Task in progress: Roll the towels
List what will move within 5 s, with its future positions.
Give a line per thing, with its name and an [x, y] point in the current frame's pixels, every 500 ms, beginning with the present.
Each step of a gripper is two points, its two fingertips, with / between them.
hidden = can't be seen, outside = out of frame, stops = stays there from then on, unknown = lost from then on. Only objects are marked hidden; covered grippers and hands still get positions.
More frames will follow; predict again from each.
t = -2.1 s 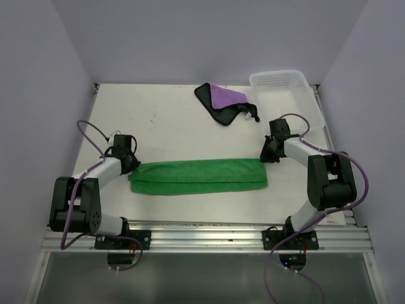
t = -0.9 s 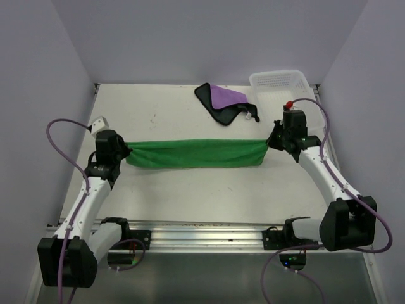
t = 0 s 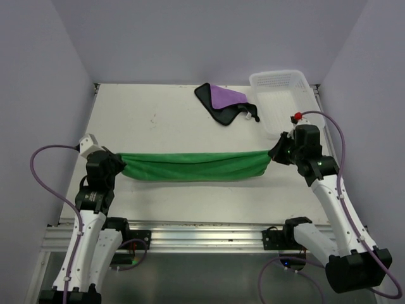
green towel: [194, 167] [193, 172] [194, 170] [194, 165] [194, 165] [196, 166] [201, 167] [205, 168] [223, 168] [224, 168] [214, 167]
robot's left gripper: [118, 155]/[118, 155] [120, 164]/[120, 164] [124, 156]/[124, 156] [125, 153]/[127, 151] [122, 144]/[128, 140] [119, 132]/[126, 128] [115, 134]/[123, 130] [118, 140]/[126, 137] [122, 139]/[131, 136] [126, 139]/[134, 136] [126, 140]/[135, 137]
robot's right gripper: [270, 153]/[270, 153] [266, 162]/[266, 162] [261, 151]/[261, 151] [257, 145]/[260, 145] [257, 141]/[264, 143] [254, 161]/[263, 164] [255, 161]/[257, 161] [267, 168]/[267, 168] [290, 163]/[290, 163] [251, 145]/[251, 145] [205, 151]/[205, 151]

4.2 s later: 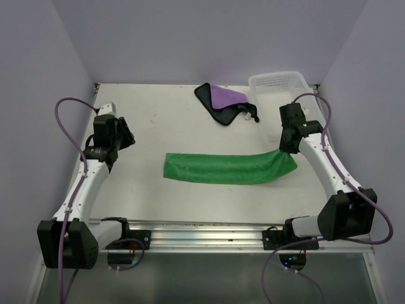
green towel: [230, 168] [221, 168] [211, 167] [201, 167] [197, 167] [195, 167] stops
robot's left gripper: [124, 138]/[132, 135] [126, 139]/[135, 136] [127, 140]/[136, 137] [128, 140]/[138, 137] [128, 140]/[138, 137] [128, 140]/[138, 137] [128, 140]/[138, 137] [135, 141]/[146, 138] [166, 129]/[172, 129] [216, 142]/[216, 142] [224, 155]/[224, 155]
robot's right gripper: [289, 151]/[289, 151] [235, 150]/[235, 150] [200, 152]/[200, 152] [188, 151]/[188, 151] [175, 155]/[175, 155] [166, 161]/[166, 161] [160, 163]/[168, 162] [202, 140]/[212, 141] [227, 165]/[230, 165] [225, 169]/[229, 169] [224, 175]/[226, 175]

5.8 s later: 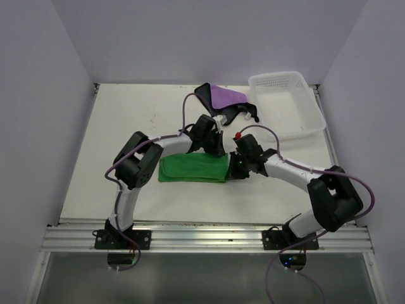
robot's left gripper: [225, 154]/[225, 154] [224, 154]/[224, 154] [224, 153]/[224, 153] [219, 139]/[226, 141] [176, 150]/[185, 150] [164, 176]/[172, 176] [157, 178]/[166, 177] [161, 177]/[164, 177] [157, 175]/[163, 175] [160, 174]/[163, 174] [160, 176]/[160, 176]
robot's right gripper: [226, 178]/[226, 178] [224, 183]/[224, 183] [223, 184]/[226, 184] [225, 173]/[227, 173] [221, 157]/[222, 157] [220, 160]/[221, 160] stops

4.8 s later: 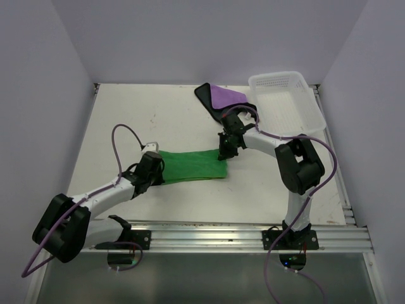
robot's left gripper: [160, 176]/[160, 176] [159, 175]/[159, 175] [158, 180]/[158, 180] [155, 177]/[164, 175] [168, 145]/[179, 143] [210, 137]/[218, 138] [222, 147]/[229, 149] [220, 152]/[226, 153] [222, 151]/[222, 151] [215, 131]/[215, 131] [211, 131]/[211, 131]
robot's right gripper: [219, 159]/[219, 159] [219, 159]/[219, 159] [219, 159]/[219, 159] [215, 158]/[221, 158] [227, 157]/[235, 158] [225, 168]/[233, 170] [223, 174]/[227, 176] [222, 175]/[224, 176] [224, 175]/[224, 175] [213, 162]/[214, 162] [216, 159]/[217, 159]

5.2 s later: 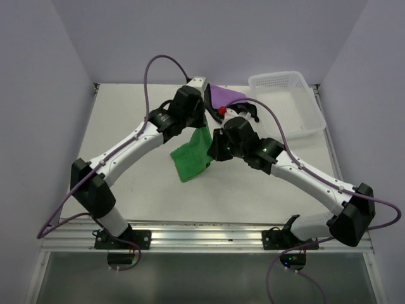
green towel: [193, 156] [178, 159] [164, 161] [154, 163] [175, 163] [197, 162] [215, 162] stops
robot's left gripper: [205, 117]/[205, 117] [184, 110]/[184, 110] [154, 112]/[154, 112] [156, 125]/[156, 125] [205, 127]/[205, 127] [230, 128]/[230, 128] [233, 130]/[233, 130] [236, 128]/[236, 128] [233, 132]/[233, 132] [216, 126]/[216, 126] [214, 129]/[219, 129]
robot's right gripper: [209, 153]/[209, 153] [189, 148]/[190, 148] [156, 156]/[156, 156] [163, 165]/[164, 165] [216, 156]/[217, 156] [239, 155]/[240, 156] [248, 157]/[249, 157] [253, 154]/[254, 154] [253, 154]/[254, 154] [250, 161]/[255, 160] [234, 131]/[237, 131]

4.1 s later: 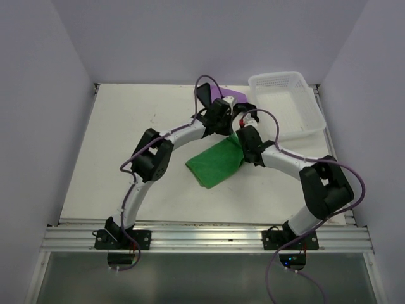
green towel: [216, 161] [217, 161] [217, 161] [218, 161] [194, 166] [173, 172] [171, 172] [171, 172] [171, 172] [174, 174] [177, 175]
robot's left gripper: [231, 131]/[231, 131] [217, 126]/[217, 126] [211, 130]/[219, 131] [183, 111]/[202, 111] [160, 124]/[180, 124] [147, 126]/[168, 126] [160, 126]/[181, 126] [186, 127]/[204, 129] [187, 134]/[203, 136] [196, 140]/[209, 142] [204, 155]/[215, 156]
robot's right gripper: [252, 156]/[255, 155] [249, 157]/[253, 156] [232, 134]/[235, 133] [215, 174]/[217, 173] [191, 181]/[194, 180] [148, 177]/[154, 176] [203, 152]/[210, 153] [208, 169]/[215, 171] [202, 174]/[207, 175] [208, 177]/[208, 177] [211, 183]/[211, 183]

